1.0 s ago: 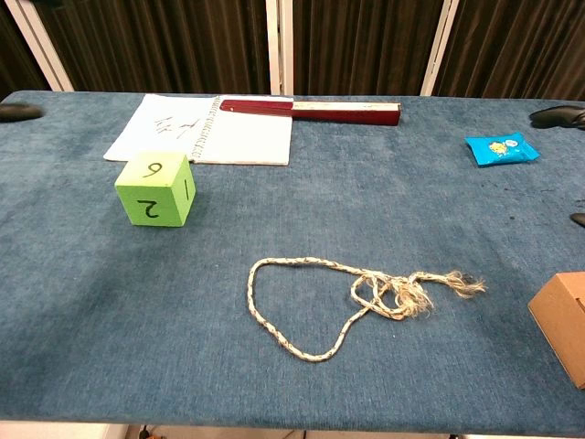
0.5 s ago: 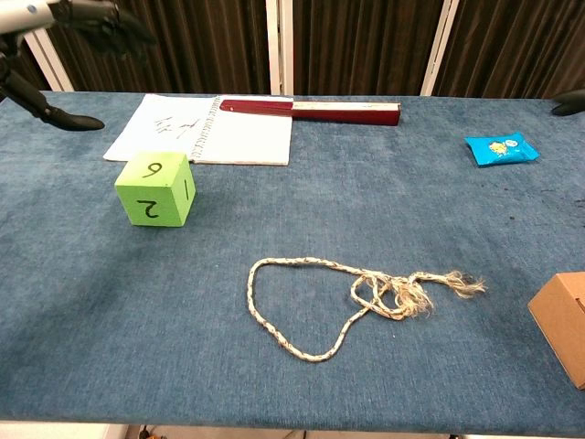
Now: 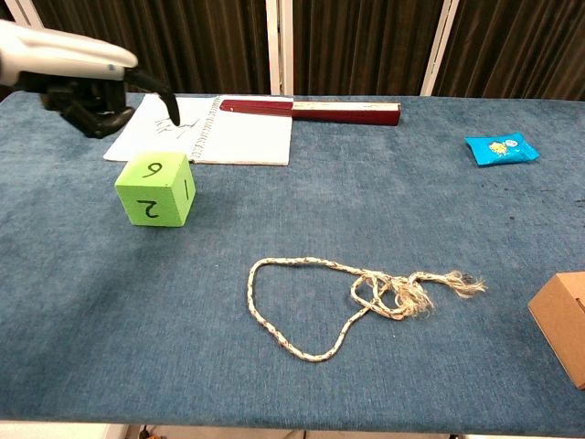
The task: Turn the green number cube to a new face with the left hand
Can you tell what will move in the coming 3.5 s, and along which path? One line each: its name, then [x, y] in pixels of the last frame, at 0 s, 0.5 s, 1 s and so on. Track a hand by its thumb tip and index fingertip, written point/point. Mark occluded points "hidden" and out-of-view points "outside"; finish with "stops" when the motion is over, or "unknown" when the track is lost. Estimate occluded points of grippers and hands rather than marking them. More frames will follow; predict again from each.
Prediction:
green number cube: [156, 188] [156, 188] [135, 188] [89, 187] [87, 195] [83, 200] [78, 204] [78, 204]
left robot hand: [132, 112]/[176, 123] [165, 145]/[197, 164] [132, 145]/[159, 163] [67, 150]/[98, 159] [36, 159]/[67, 171] [16, 175]/[50, 188] [2, 187]/[33, 212] [0, 163]/[29, 180]

